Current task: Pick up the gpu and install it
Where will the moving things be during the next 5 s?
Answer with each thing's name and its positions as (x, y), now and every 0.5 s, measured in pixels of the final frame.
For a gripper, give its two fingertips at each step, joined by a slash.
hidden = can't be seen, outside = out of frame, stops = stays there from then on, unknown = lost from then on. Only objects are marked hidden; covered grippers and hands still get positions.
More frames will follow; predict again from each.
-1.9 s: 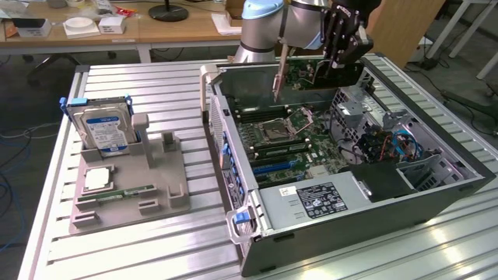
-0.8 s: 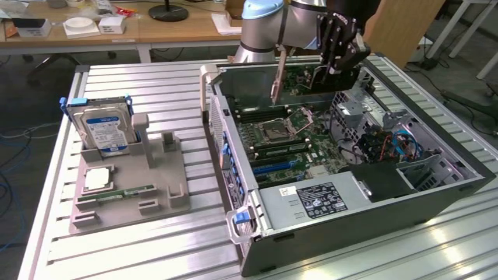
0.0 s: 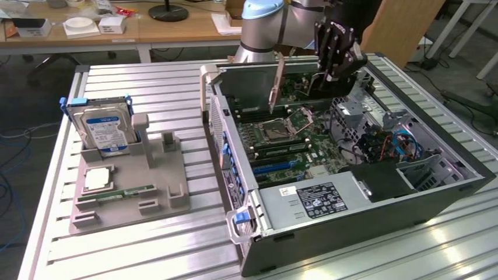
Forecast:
graphics card: (314, 86) (312, 89) (311, 92) (309, 95) (307, 98) (305, 101) (302, 104) (300, 107) (297, 111) (295, 115) (293, 119)
gripper: (319, 85)/(323, 91) (318, 88)/(322, 94) (317, 90)/(320, 96) (316, 93)/(320, 99) (313, 96)/(317, 102) (308, 100)/(312, 105) (308, 103)/(311, 108) (306, 106)/(310, 112) (302, 110)/(306, 116) (300, 114)/(304, 119) (299, 117)/(302, 123)

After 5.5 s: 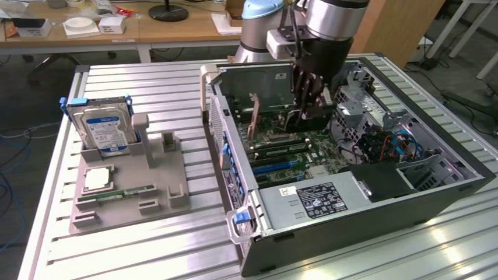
graphics card: (291, 122) (290, 125) (288, 127) (287, 130) (286, 134) (284, 137) (283, 139) (282, 142) (281, 145) (281, 147) (280, 150)
gripper: (296, 120)/(300, 126) (297, 123)/(300, 129) (294, 126)/(297, 132) (293, 129)/(296, 135) (291, 132)/(294, 138) (289, 135)/(292, 141) (288, 138)/(291, 144) (286, 141)/(289, 147) (285, 144)/(288, 150) (284, 146)/(286, 152) (283, 149)/(285, 155)

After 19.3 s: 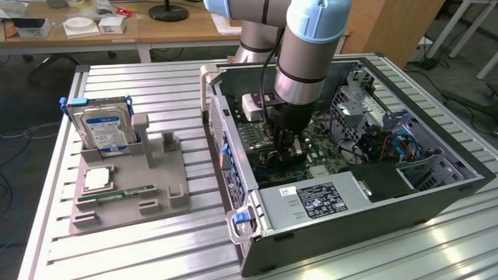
gripper: (275, 158)/(278, 164) (275, 160)/(278, 166) (275, 160)/(278, 166) (275, 160)/(278, 166) (275, 159)/(278, 166) (275, 156)/(279, 164) (277, 153)/(280, 161) (278, 149)/(282, 157) (279, 148)/(282, 154) (280, 150)/(281, 151) (276, 152)/(276, 152)

